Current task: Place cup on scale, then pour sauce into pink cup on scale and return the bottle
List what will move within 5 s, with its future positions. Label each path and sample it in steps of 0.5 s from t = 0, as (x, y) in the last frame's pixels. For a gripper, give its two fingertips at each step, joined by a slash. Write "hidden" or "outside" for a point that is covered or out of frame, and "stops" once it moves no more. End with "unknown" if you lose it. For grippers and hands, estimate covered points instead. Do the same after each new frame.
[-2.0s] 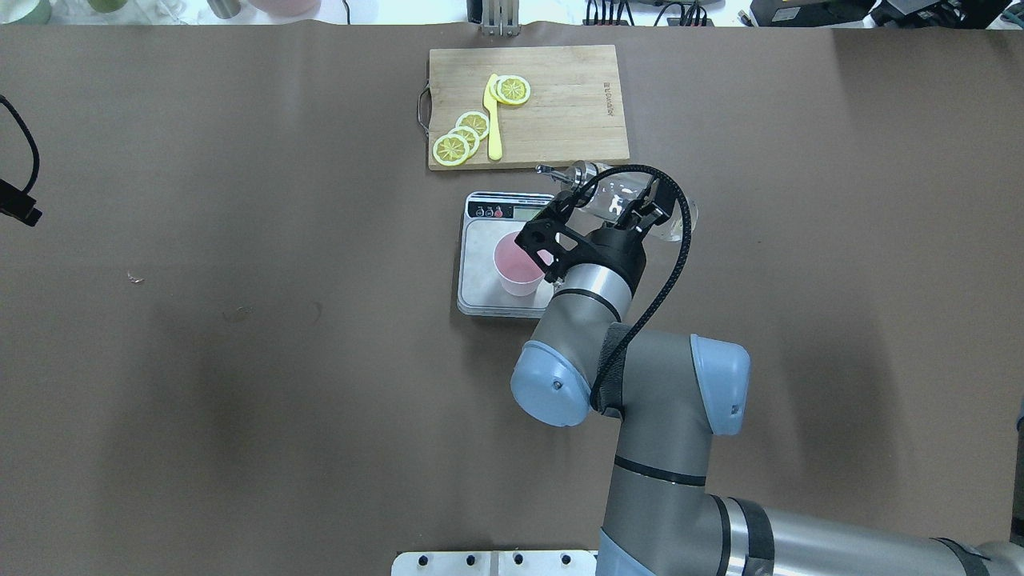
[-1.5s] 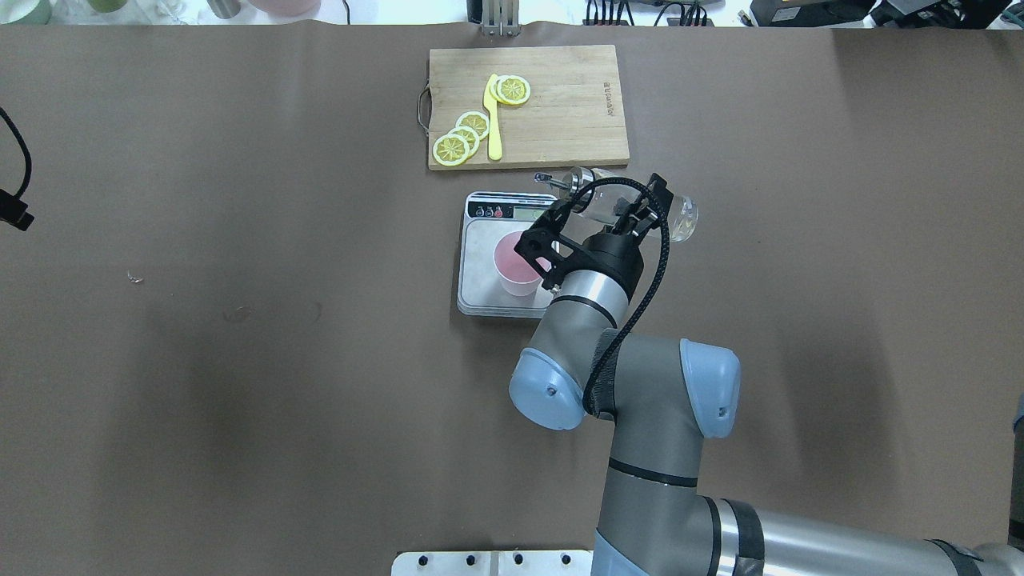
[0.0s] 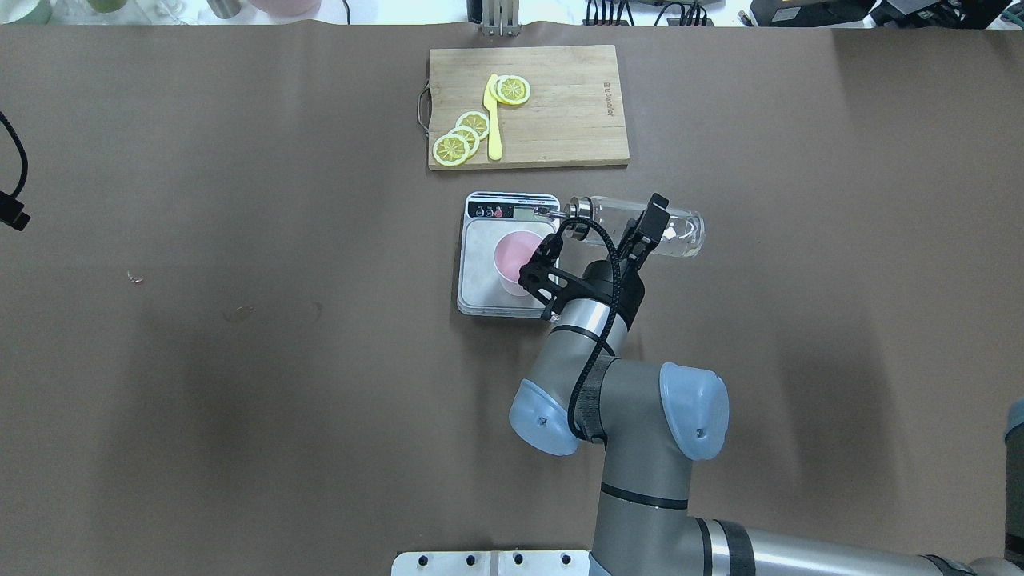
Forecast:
clear glass sauce bottle with metal spout: (634, 224) (631, 224) (628, 224) (627, 223) (627, 221) (627, 221) (629, 211) stops
robot's right gripper: (641, 218)/(662, 187) (644, 218)/(664, 187) (638, 217)/(656, 186) (636, 215)/(652, 184) (638, 213)/(653, 182) (639, 211)/(652, 181) (640, 200)/(654, 170) (643, 190)/(657, 160) (644, 187)/(656, 156) (644, 191)/(655, 161) (641, 197)/(651, 167)

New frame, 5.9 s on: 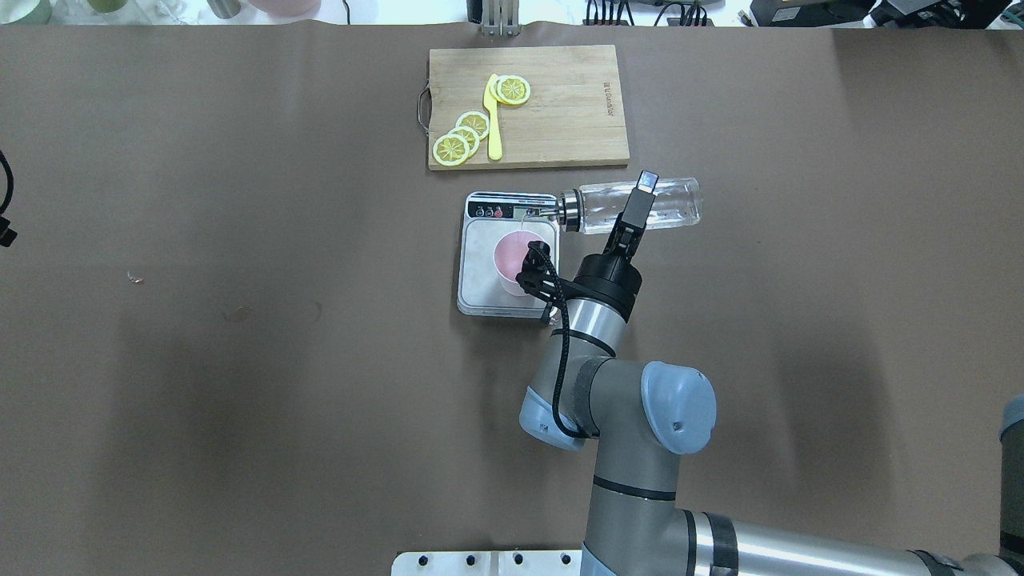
clear glass sauce bottle with metal spout: (629, 205) (630, 203) (638, 206) (649, 218) (668, 221) (698, 216) (726, 212) (749, 208) (768, 206) (799, 208) (840, 214)
robot's left gripper: outside/(13, 244) outside/(14, 246) outside/(13, 245) outside/(11, 241) outside/(9, 233) outside/(11, 229) outside/(10, 226) outside/(10, 218) stops
robot's right gripper: (641, 190)/(650, 160) (645, 188)/(655, 158) (647, 191)/(663, 159) (654, 205)/(678, 172) (666, 216)/(699, 183) (701, 209)/(745, 175) (723, 217)/(771, 185) (740, 217)/(789, 187) (755, 217)/(805, 189) (791, 221)/(841, 195) (833, 222)/(885, 198)

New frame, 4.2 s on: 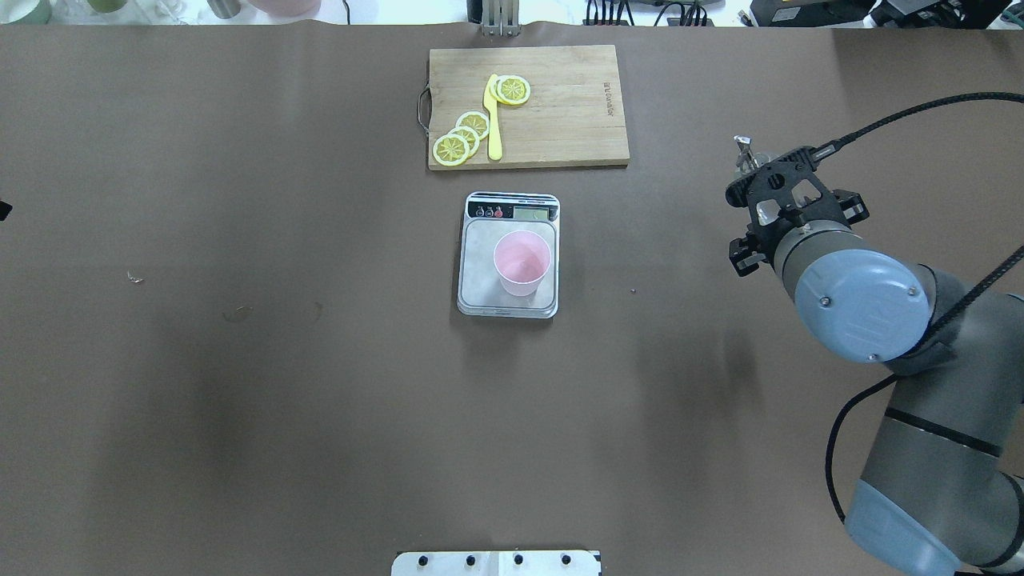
clear glass sauce bottle with metal spout: (776, 205) (817, 211) (858, 217) (889, 224) (893, 234) (897, 245) (902, 248) (903, 246) (893, 250) (891, 253) (886, 258)
robot's right gripper: (770, 218)/(820, 190) (809, 223)/(860, 199) (850, 217)/(903, 194) (884, 223)/(937, 201) (883, 235)/(933, 218) (880, 239)/(929, 227) (882, 234)/(930, 222) (886, 235)/(934, 225) (875, 238)/(921, 228) (875, 242)/(921, 232) (871, 250)/(917, 240)

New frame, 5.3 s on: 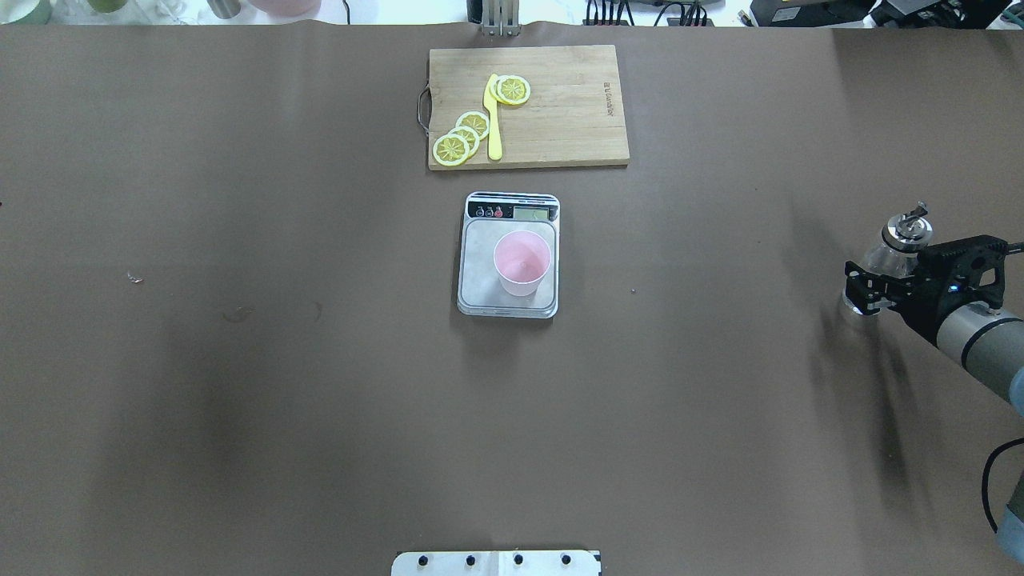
robot's right gripper: (872, 255)/(917, 245) (871, 258)/(916, 247) (869, 259)/(914, 248) (865, 251)/(910, 240) (869, 250)/(914, 240) (871, 251)/(915, 241) (868, 253)/(921, 241) (867, 257)/(930, 241) (885, 266)/(947, 250) (901, 269)/(965, 254) (906, 278)/(969, 262)

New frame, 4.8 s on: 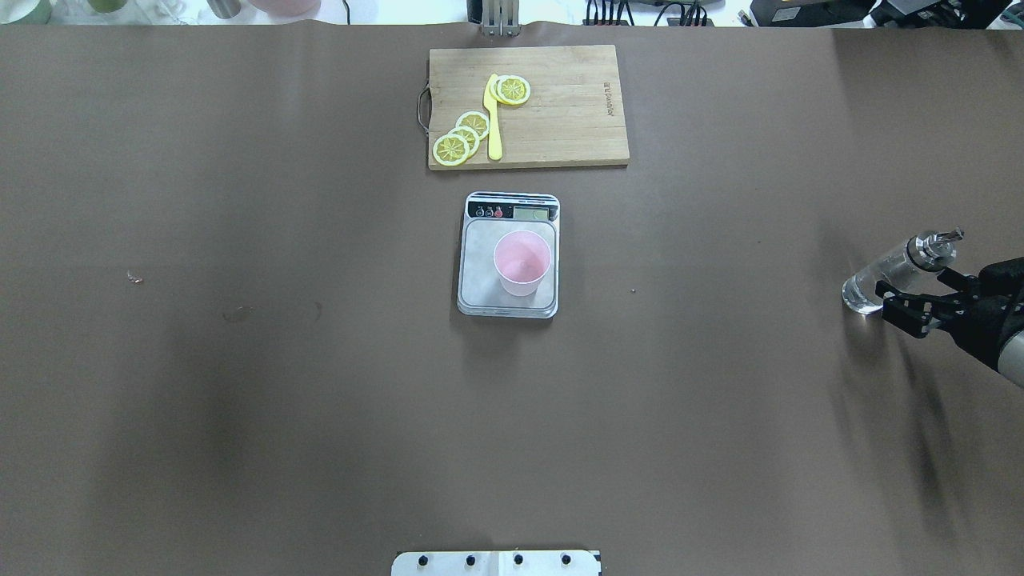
robot's right gripper: (906, 274)/(969, 258) (907, 287)/(969, 270) (924, 291)/(986, 274) (937, 298)/(998, 282) (932, 310)/(992, 295) (969, 289)/outside (996, 277)/outside (997, 230)/outside (988, 194)/outside (989, 198)/outside (1018, 170)/outside

